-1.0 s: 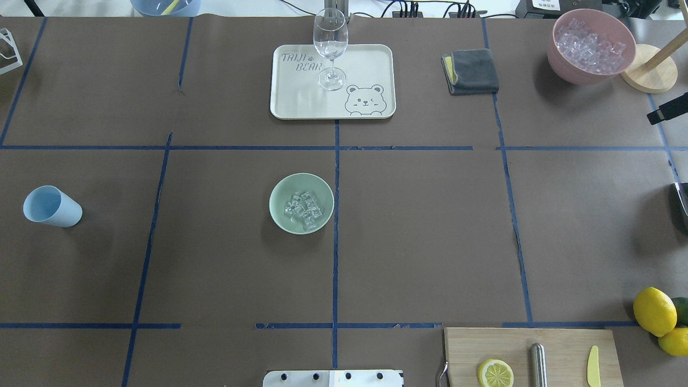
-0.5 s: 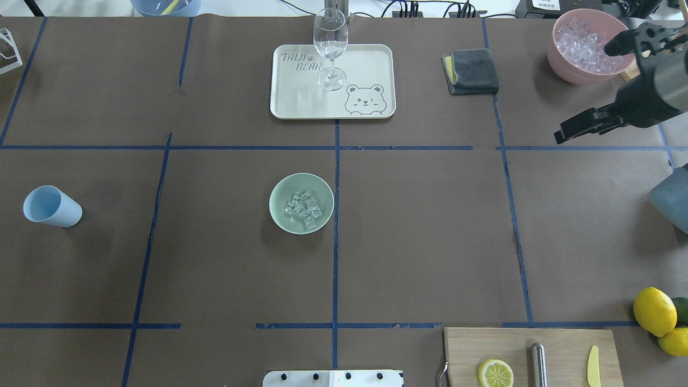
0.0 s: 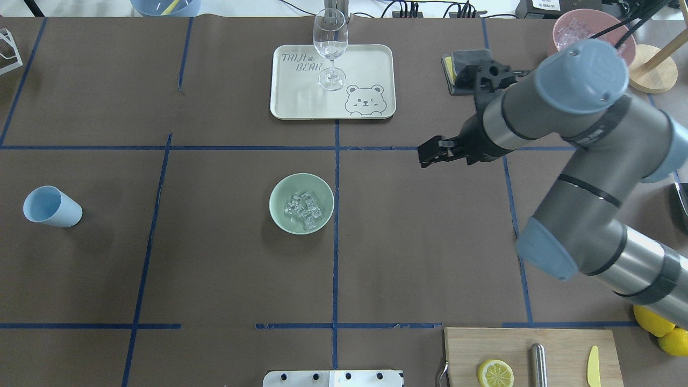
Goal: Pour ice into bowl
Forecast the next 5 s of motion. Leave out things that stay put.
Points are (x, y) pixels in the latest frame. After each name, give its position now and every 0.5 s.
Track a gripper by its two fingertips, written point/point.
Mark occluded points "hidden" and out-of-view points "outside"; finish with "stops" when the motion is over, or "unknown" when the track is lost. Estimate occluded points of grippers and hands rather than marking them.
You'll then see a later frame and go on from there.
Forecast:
green bowl with ice: (301, 203) (301, 203) (301, 203) (301, 203) (308, 193) (318, 178) (352, 164) (480, 158) (562, 179) (580, 186) (583, 189)
robot's right gripper: (425, 163)/(467, 160) (340, 166)/(382, 169) (314, 183)/(355, 184) (312, 197)/(350, 197) (326, 202)/(339, 202) (332, 191)/(334, 191) (378, 165)/(380, 165) (505, 157)/(507, 157) (595, 177)/(597, 177) (602, 185)/(604, 185) (605, 189)/(607, 189)

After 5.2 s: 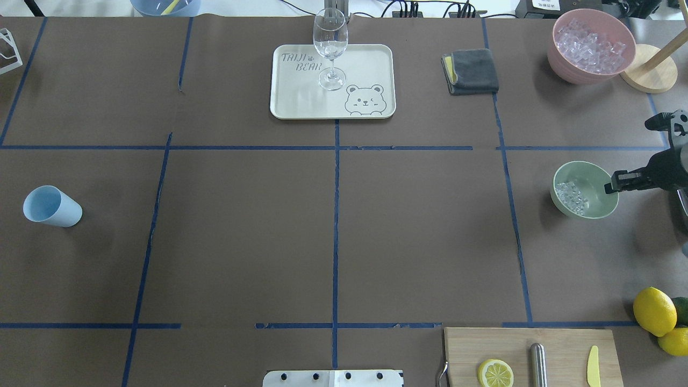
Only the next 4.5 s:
robot's right gripper: (605, 189)/(607, 189) (599, 188)/(611, 188) (607, 165)/(641, 164) outside outside outside outside outside outside outside

